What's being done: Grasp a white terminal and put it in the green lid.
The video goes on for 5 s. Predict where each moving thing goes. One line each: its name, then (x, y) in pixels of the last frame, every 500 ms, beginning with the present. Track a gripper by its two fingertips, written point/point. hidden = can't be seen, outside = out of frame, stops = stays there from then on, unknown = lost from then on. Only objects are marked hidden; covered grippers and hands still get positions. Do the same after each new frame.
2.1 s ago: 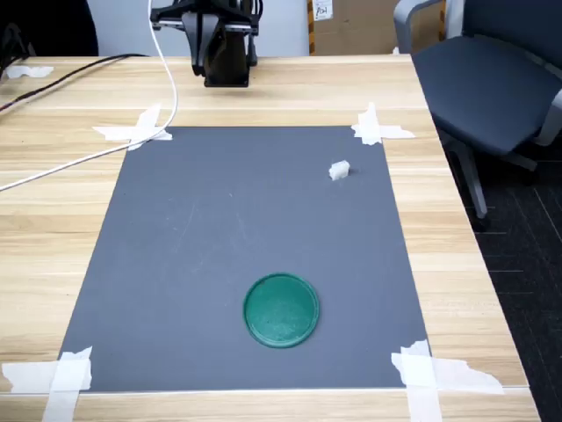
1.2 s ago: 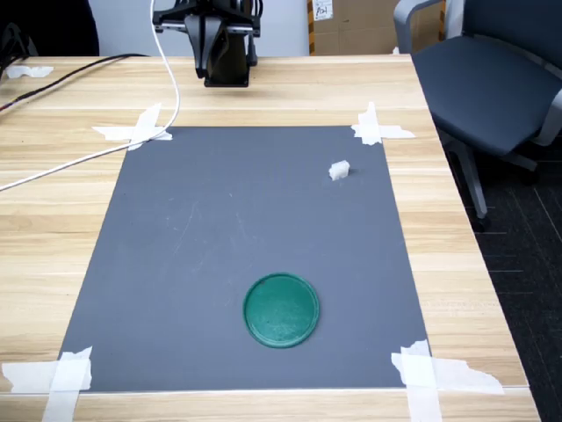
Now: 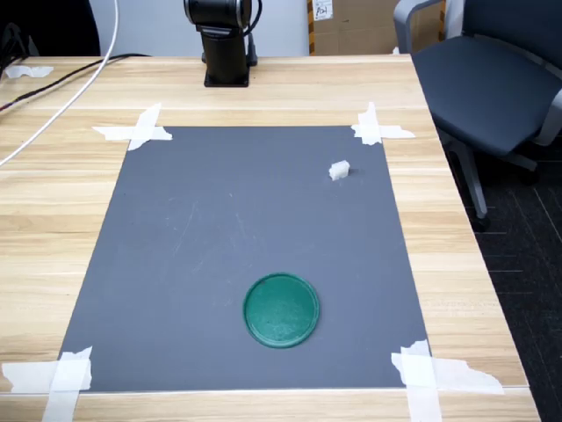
black robot gripper: outside outside outside outside outside (307, 82)/(327, 60) (329, 128)/(337, 103) (337, 152)/(342, 126) (343, 170)/(345, 144) (337, 183)/(341, 157) (338, 184)/(340, 162)

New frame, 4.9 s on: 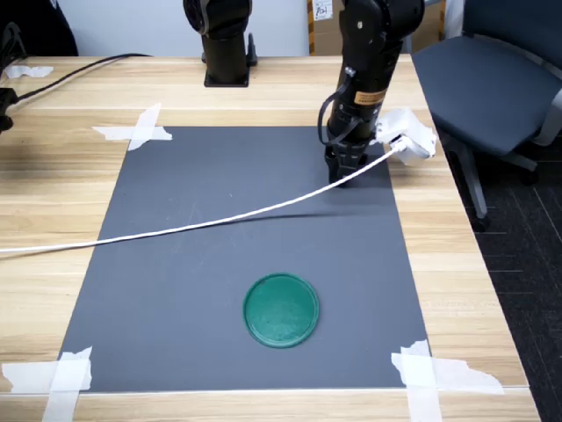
white terminal block: hidden (337, 170) (305, 181) hidden (272, 253) (265, 272) (263, 281) (263, 285) stops
black robot gripper: (338, 186)/(341, 160) (338, 178)/(339, 170) (306, 191)/(310, 182) (244, 233)/(258, 224) (266, 268)/(281, 258) (259, 284)/(273, 275) (257, 292)/(271, 284) (252, 296)/(283, 278) (244, 232)/(276, 216) (238, 127)/(249, 127) outside

